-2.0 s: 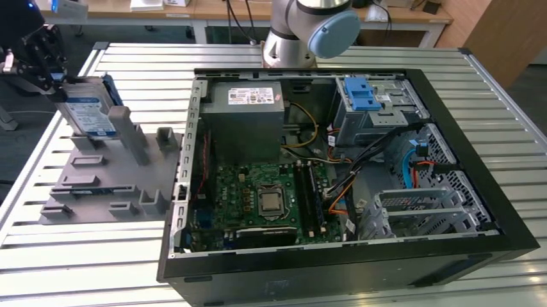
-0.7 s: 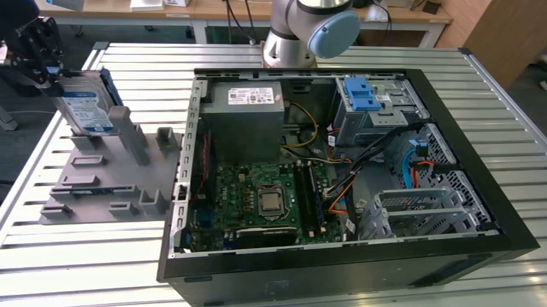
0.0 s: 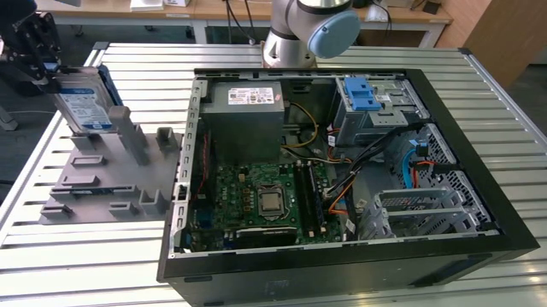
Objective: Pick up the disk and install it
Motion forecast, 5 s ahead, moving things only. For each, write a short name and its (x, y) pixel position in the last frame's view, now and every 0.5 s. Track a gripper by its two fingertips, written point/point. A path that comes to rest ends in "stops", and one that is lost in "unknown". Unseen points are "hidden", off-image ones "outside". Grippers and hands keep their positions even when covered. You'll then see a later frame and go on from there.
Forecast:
hard disk in blue caddy: (85, 100) (84, 98) (83, 96) (82, 93) (81, 91) (81, 89) (79, 87) (78, 85) stops
gripper: (62, 86)/(56, 96) (61, 83)/(54, 93) (59, 81)/(52, 91) (57, 77)/(50, 88) (56, 75)/(49, 85) (54, 73)/(47, 83) (53, 71)/(46, 81) (51, 69)/(44, 79) stops

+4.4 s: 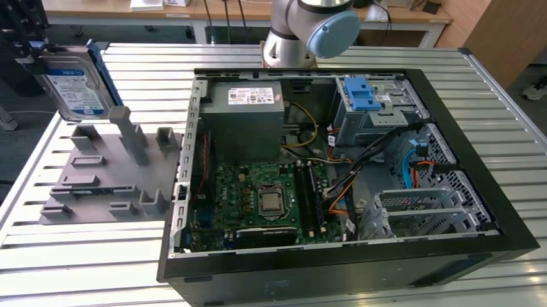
hard disk in blue caddy: (77, 84) (77, 83) (76, 81) (75, 78) (73, 75) (72, 73) (72, 73) (71, 72) (69, 69) (67, 64) (64, 59)
gripper: (50, 67)/(43, 77) (50, 67)/(43, 77) (50, 66)/(43, 76) (48, 62)/(41, 72) (45, 58)/(38, 68) (44, 56)/(36, 66) (44, 56)/(36, 66) (44, 56)/(36, 66) (41, 52)/(33, 62) (38, 46)/(29, 56) (34, 41)/(26, 51)

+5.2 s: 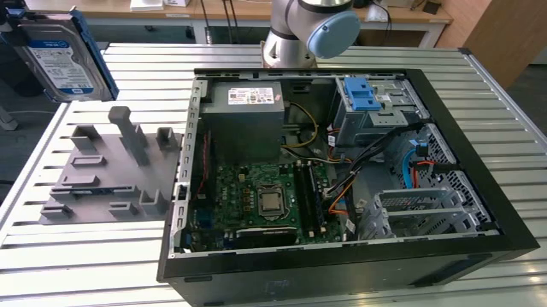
hard disk in blue caddy: (63, 57) (60, 52) (57, 47) (54, 41) (50, 34) (47, 29) (44, 24) (42, 20) (40, 16) (38, 13) (37, 10)
gripper: (33, 39)/(25, 49) (29, 34)/(21, 44) (25, 28)/(16, 37) (21, 21)/(11, 31) (16, 14)/(7, 24) (12, 7)/(2, 17) (8, 2)/outside outside outside outside outside

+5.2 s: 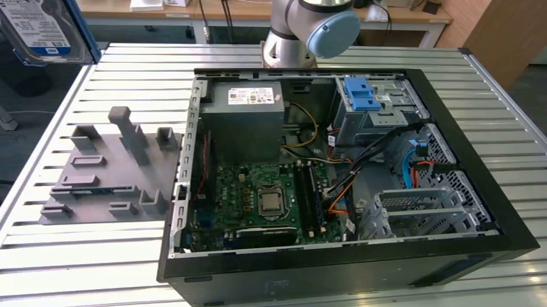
hard disk in blue caddy: (37, 10) (36, 12) (36, 13) (38, 14) (40, 14) (42, 14) (43, 14) (45, 15) (47, 17) (51, 19) (54, 21)
gripper: outside outside outside outside outside outside outside outside outside outside/(0, 3) outside/(5, 5)

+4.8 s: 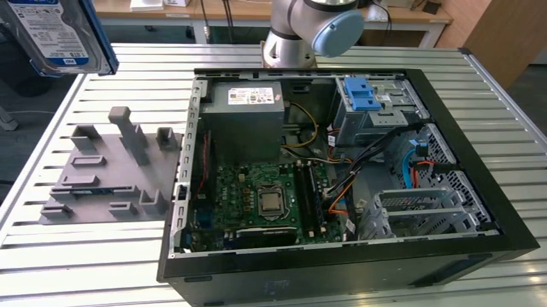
hard disk in blue caddy: (53, 20) (56, 22) (60, 24) (63, 26) (66, 29) (69, 31) (72, 33) (75, 35) (79, 37) (83, 39) (88, 40)
gripper: outside/(4, 4) outside/(7, 6) outside/(11, 8) outside/(15, 10) (28, 2)/(17, 12) (31, 4)/(20, 14) (34, 5)/(24, 16) (38, 7)/(27, 18) (42, 9)/(32, 20) (46, 11)/(36, 22) (51, 13)/(41, 24)

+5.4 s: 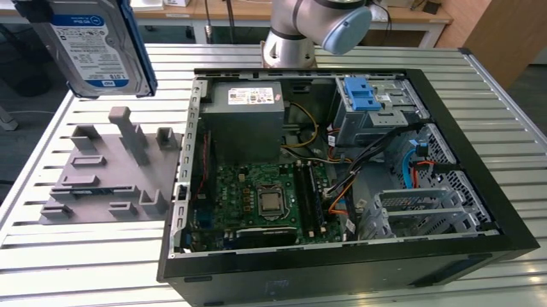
hard disk in blue caddy: (92, 42) (98, 43) (104, 45) (109, 46) (115, 47) (120, 49) (124, 50) (130, 52) (136, 53) (142, 54) (148, 56)
gripper: (56, 14)/(46, 26) (62, 15)/(52, 27) (68, 17)/(59, 28) (74, 18)/(65, 30) (80, 19)/(71, 31) (85, 20)/(76, 33) (90, 22)/(81, 34) (95, 23)/(87, 36) (101, 25)/(93, 37) (107, 26)/(99, 39) (114, 27)/(106, 40)

